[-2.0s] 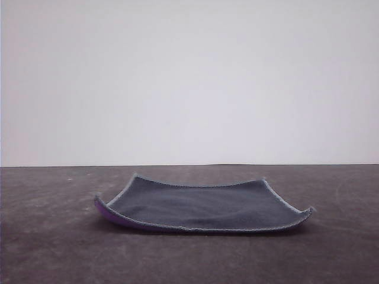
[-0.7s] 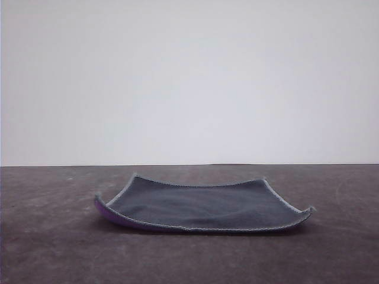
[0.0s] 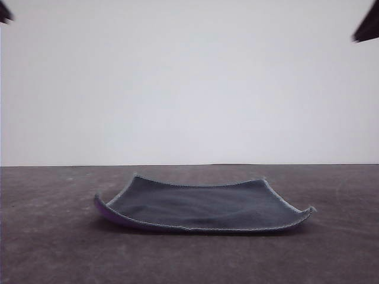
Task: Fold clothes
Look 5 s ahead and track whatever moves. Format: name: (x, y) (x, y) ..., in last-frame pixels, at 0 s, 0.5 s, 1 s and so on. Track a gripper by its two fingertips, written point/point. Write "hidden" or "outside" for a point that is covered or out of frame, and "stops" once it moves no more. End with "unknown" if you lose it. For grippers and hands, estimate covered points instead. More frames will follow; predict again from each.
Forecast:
grey and purple cloth: (203, 206) (203, 206) (203, 206) (203, 206) (203, 206) (203, 206) (203, 204) (201, 198) (200, 191) (200, 189) (203, 211)
robot's left gripper: (21, 23)/(22, 23) (81, 138)/(82, 137) (81, 152)/(102, 136) (108, 161)/(125, 147) (133, 186)/(149, 172) (139, 187)/(155, 173) (146, 182)/(146, 181) (148, 177)/(149, 177) (133, 159)/(133, 158) (119, 163)/(120, 161) (112, 172)/(125, 146)
robot's right gripper: (343, 41)/(343, 41) (306, 141)/(307, 141) (286, 137)/(315, 159) (264, 139)/(287, 161) (239, 164)/(260, 186) (235, 169)/(251, 186) (250, 178)/(250, 178) (246, 166)/(246, 166) (264, 162)/(264, 162) (274, 153)/(274, 154) (271, 136)/(278, 165)

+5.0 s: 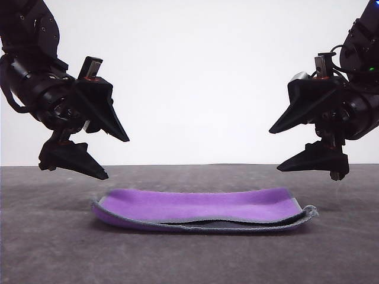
grey and purple cloth: (203, 211) (203, 211) (203, 211) (203, 211) (203, 211) (200, 210) (178, 200) (160, 192) (154, 192) (152, 195) (151, 200)
robot's left gripper: (112, 172)/(125, 146) (108, 106)/(118, 82) (34, 32)/(52, 21) (22, 19)/(41, 6) (22, 20)/(41, 7) (22, 20)/(41, 7) (22, 20)/(41, 7) (22, 20)/(41, 7) (22, 20)/(41, 7) (19, 21)/(39, 9) (19, 22)/(38, 9)
robot's right gripper: (271, 136)/(278, 165) (281, 54)/(286, 83) (357, 25)/(377, 39) (316, 144)/(339, 163) (284, 198)/(307, 218) (274, 204)/(274, 204) (202, 159)/(202, 159) (136, 161)/(136, 161) (113, 149)/(122, 163) (112, 143)/(124, 163) (256, 85)/(270, 93)

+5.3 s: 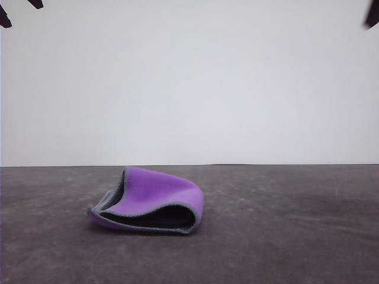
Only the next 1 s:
robot's left gripper: (17, 23)/(36, 9) (26, 16)/(26, 16) (29, 15)/(30, 15)
robot's right gripper: (368, 23)/outside outside outside

